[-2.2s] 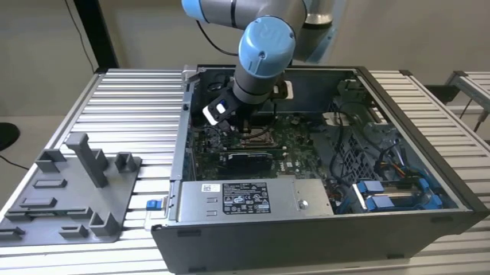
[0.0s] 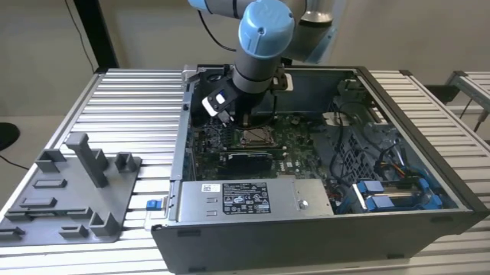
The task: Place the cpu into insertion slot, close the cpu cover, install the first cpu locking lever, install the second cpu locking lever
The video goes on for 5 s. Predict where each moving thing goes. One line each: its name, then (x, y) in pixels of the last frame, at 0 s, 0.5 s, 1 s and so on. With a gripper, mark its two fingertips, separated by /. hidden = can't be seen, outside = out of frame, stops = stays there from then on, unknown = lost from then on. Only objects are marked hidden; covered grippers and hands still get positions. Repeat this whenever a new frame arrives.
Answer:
gripper: (238, 120)/(238, 120) (238, 120)/(238, 120) (238, 121)/(238, 121) (239, 122)/(239, 122) (241, 123)/(241, 123) (243, 124)/(243, 124) (244, 124)/(244, 124) (246, 124)/(246, 124) stops

